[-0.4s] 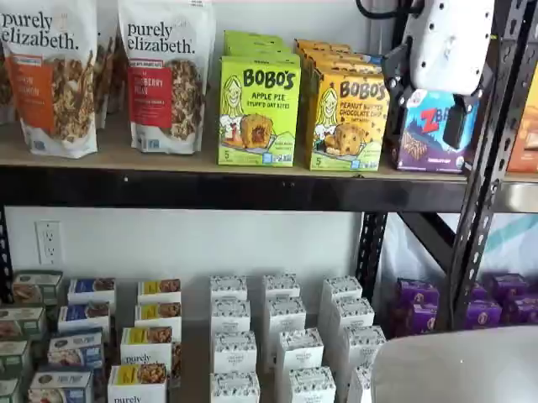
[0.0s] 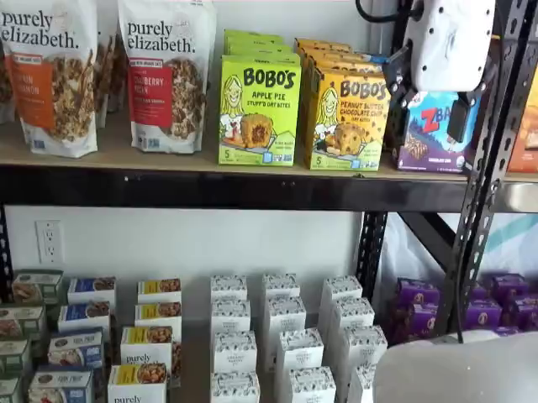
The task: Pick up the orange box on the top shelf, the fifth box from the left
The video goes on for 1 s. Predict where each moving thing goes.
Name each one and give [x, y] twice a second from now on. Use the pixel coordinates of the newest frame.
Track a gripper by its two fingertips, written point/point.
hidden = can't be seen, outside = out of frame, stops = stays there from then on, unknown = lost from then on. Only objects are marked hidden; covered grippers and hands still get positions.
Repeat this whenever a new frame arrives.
white robot gripper with black fingers: [394, 136]/[456, 140] [390, 137]/[450, 140] [372, 128]/[425, 128]

